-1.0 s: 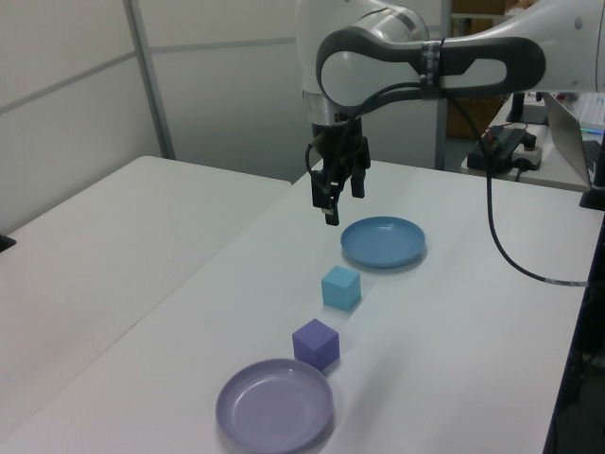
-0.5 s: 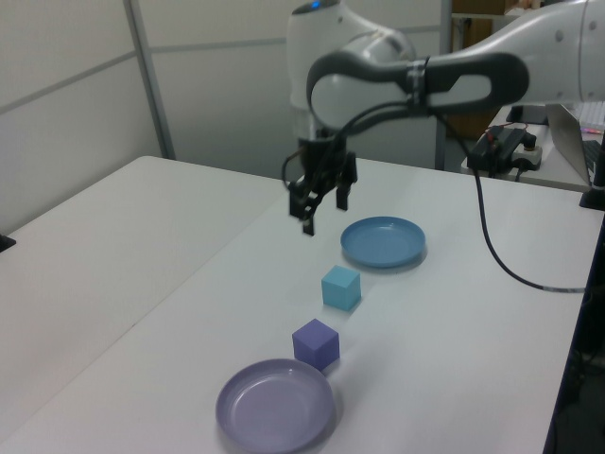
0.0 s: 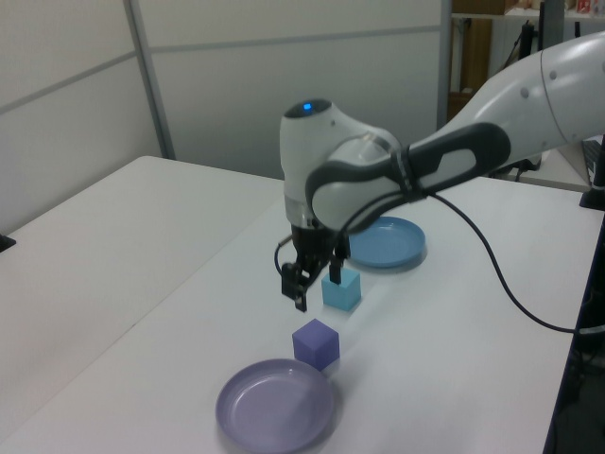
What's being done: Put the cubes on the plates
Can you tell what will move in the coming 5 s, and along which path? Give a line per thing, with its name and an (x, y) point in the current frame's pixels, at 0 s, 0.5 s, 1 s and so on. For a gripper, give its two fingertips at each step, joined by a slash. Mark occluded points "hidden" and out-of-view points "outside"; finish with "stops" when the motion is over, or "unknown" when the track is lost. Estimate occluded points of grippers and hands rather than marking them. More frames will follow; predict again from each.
purple cube: (316, 345) (316, 345) (314, 344) (302, 338) (280, 346) (275, 387) (273, 401) stops
gripper: (334, 283)/(303, 308) (337, 322)/(308, 350) (331, 336)/(308, 361) (320, 324)/(301, 343) (291, 340)/(275, 363) (289, 382)/(277, 409) (287, 352)/(268, 393) (334, 251)/(311, 279) (344, 266)/(329, 293) (355, 264)/(336, 289) (351, 281)/(332, 302)

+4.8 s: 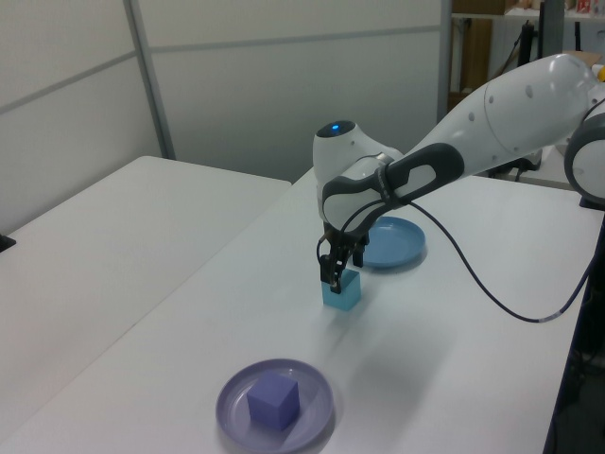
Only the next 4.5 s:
light blue cube: (341, 288) (336, 288) (376, 217) (386, 225) (378, 229) stops
gripper: (358, 267)/(338, 292) (344, 283)/(330, 299) (384, 213)/(372, 228) (392, 224)/(379, 236) (390, 195)/(370, 213) (385, 154)/(364, 168) (367, 179)/(339, 203) (369, 187)/(341, 212) (366, 179)/(341, 204) (367, 167)/(341, 191)

